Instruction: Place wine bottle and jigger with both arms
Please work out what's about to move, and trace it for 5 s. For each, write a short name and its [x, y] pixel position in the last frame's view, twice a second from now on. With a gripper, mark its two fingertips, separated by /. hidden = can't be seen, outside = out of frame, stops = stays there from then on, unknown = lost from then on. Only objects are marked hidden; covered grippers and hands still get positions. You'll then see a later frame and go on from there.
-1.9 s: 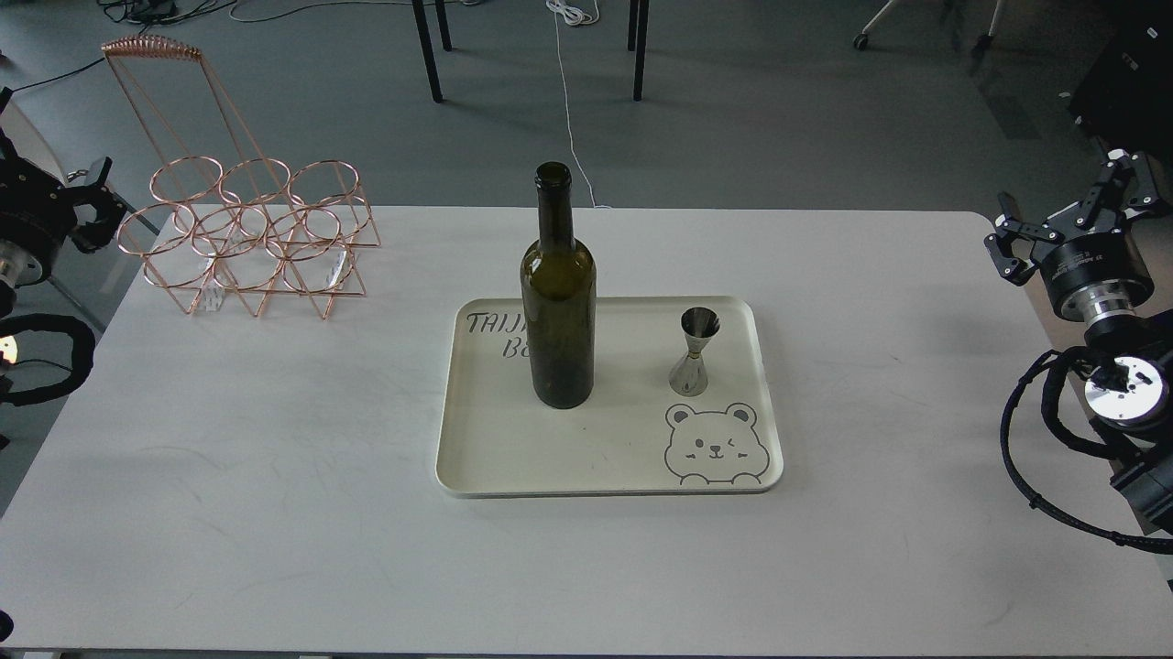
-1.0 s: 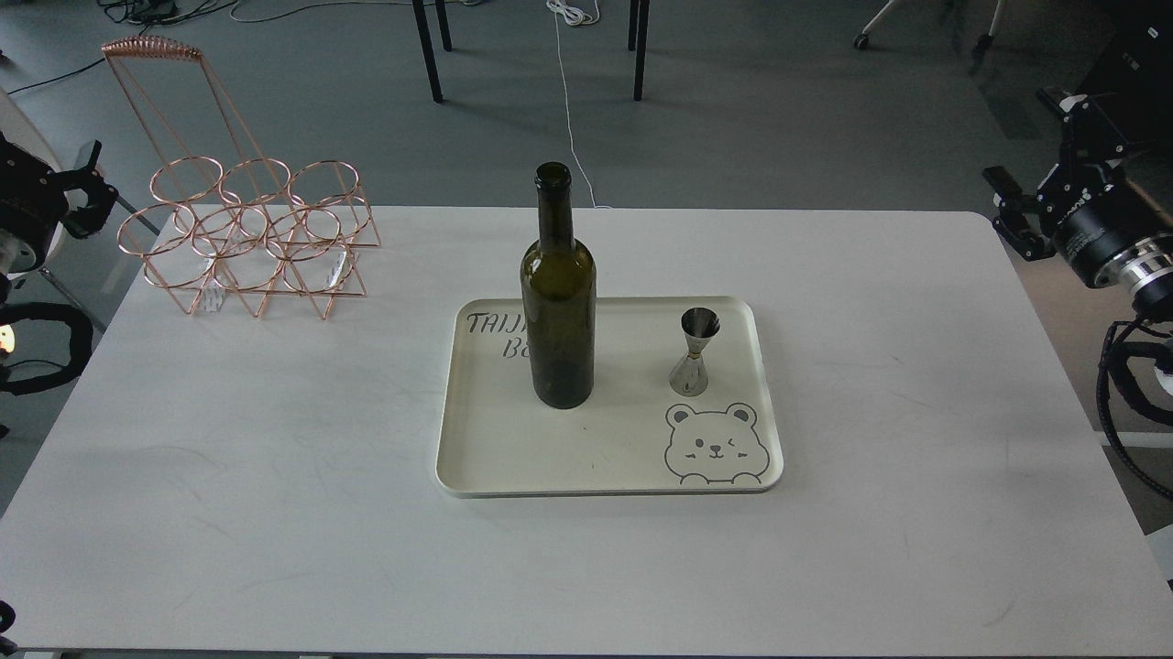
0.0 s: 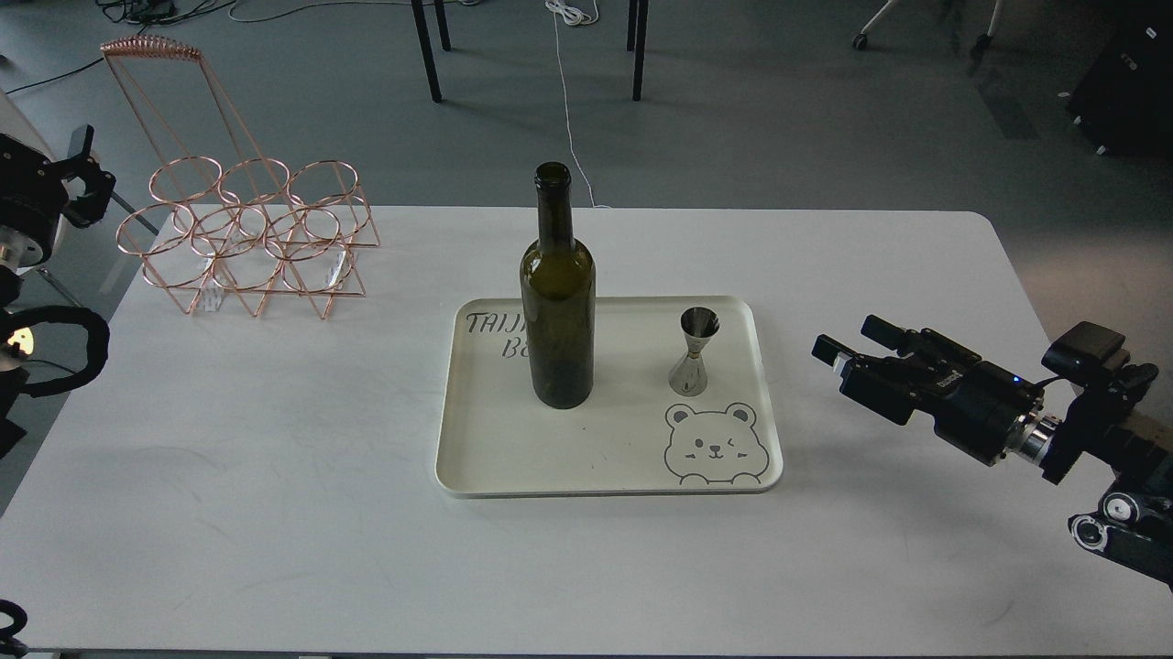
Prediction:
steel jigger: [693, 351] [693, 351] [693, 351] [693, 351] [693, 351] [694, 333] [850, 298] [951, 317] [968, 344] [952, 345] [938, 352]
robot's left gripper: outside/[76, 125] outside/[74, 116] outside/[58, 117] outside/[35, 107] outside/[31, 97] outside/[13, 94] outside stops
robot's right gripper: [821, 342]/[865, 325] [742, 389]/[774, 362] [688, 366]/[716, 341] [683, 362]/[704, 344] [679, 353]/[690, 343] [680, 340]/[681, 340] [833, 263]/[834, 263] [977, 319]/[979, 319] [950, 336]/[955, 335] [936, 336]/[953, 334] [923, 342]/[952, 338]

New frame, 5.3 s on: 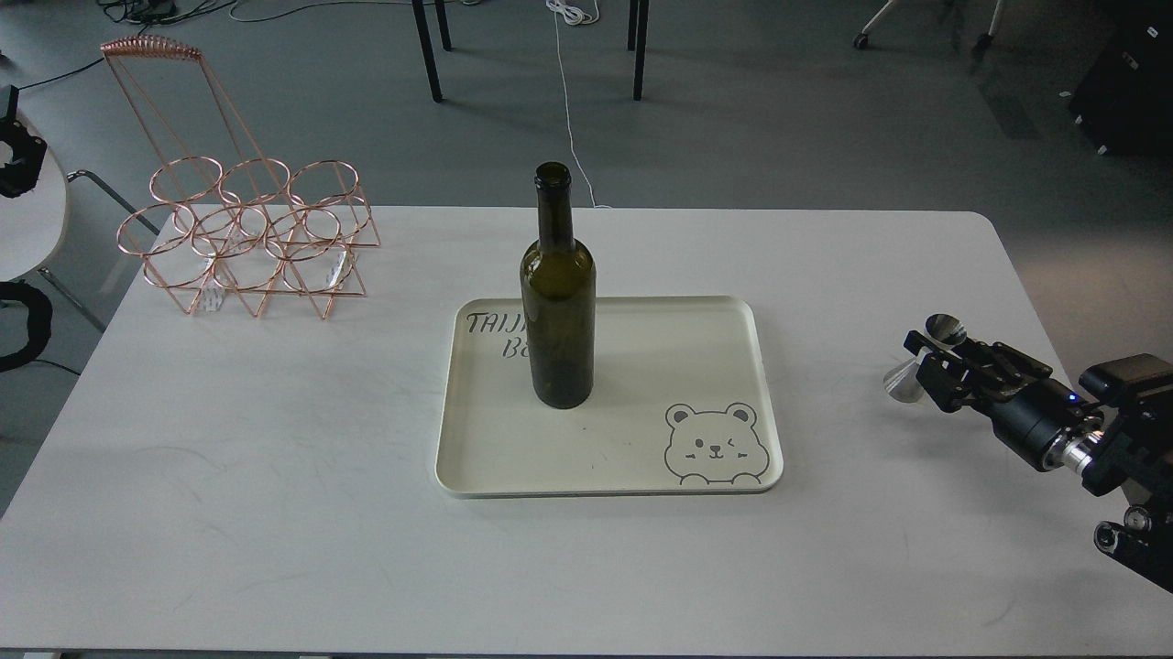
dark green wine bottle: [557, 302] [557, 302] [557, 302] [557, 302] [557, 302] [557, 302] [557, 302] [557, 303] [495, 225] [341, 118] [251, 98]
robot's left gripper: outside outside outside/[25, 80] [273, 67]/[259, 130] [484, 228]/[429, 189] [577, 236]/[522, 183] [596, 235]/[558, 201] [584, 216]/[570, 204] [523, 124]/[513, 117] outside outside
robot's right gripper: [905, 346]/[959, 338] [972, 311]/[1031, 301] [1056, 30]/[1091, 67] outside/[1101, 66] outside/[1152, 87] outside/[1157, 80] stops

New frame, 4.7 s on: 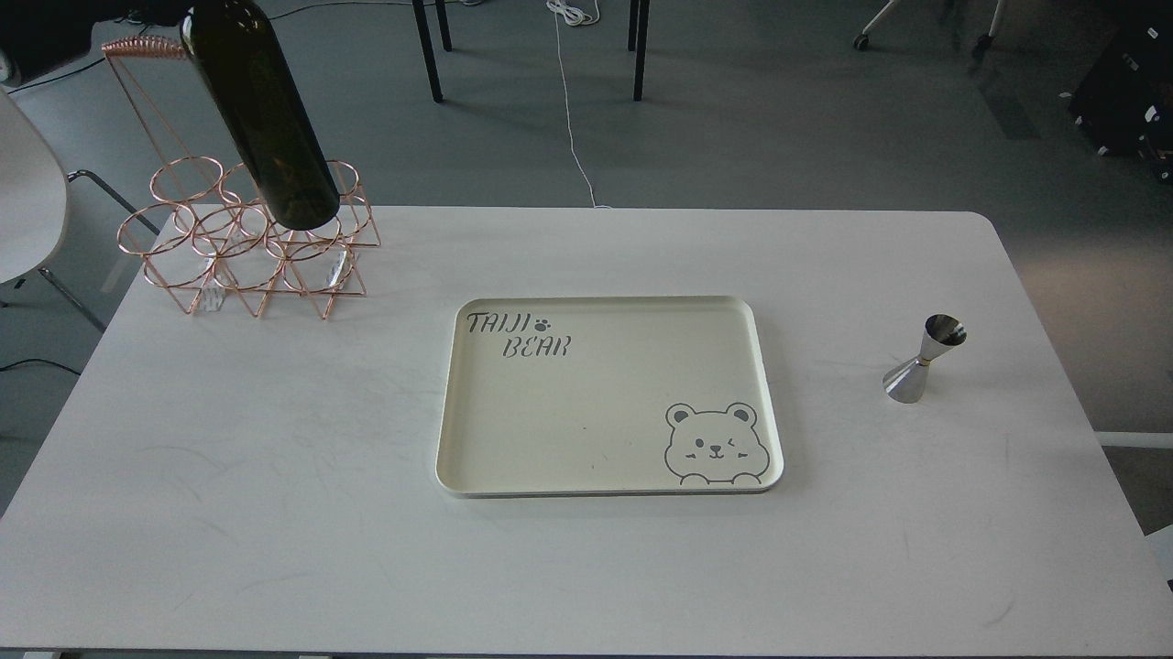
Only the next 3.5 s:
dark green wine bottle: [249, 86] [253, 110] [259, 134] [276, 166] [285, 198] stops
robot's left gripper: outside outside [229, 6]/[214, 2] [262, 52]/[236, 45] [281, 82]/[217, 68] outside outside/[10, 27] outside/[67, 154]
robot's right gripper: outside/[1158, 75] outside/[1161, 75] outside/[1160, 78] outside/[1160, 78] outside/[1162, 79] outside/[1170, 80] outside outside/[1149, 168]

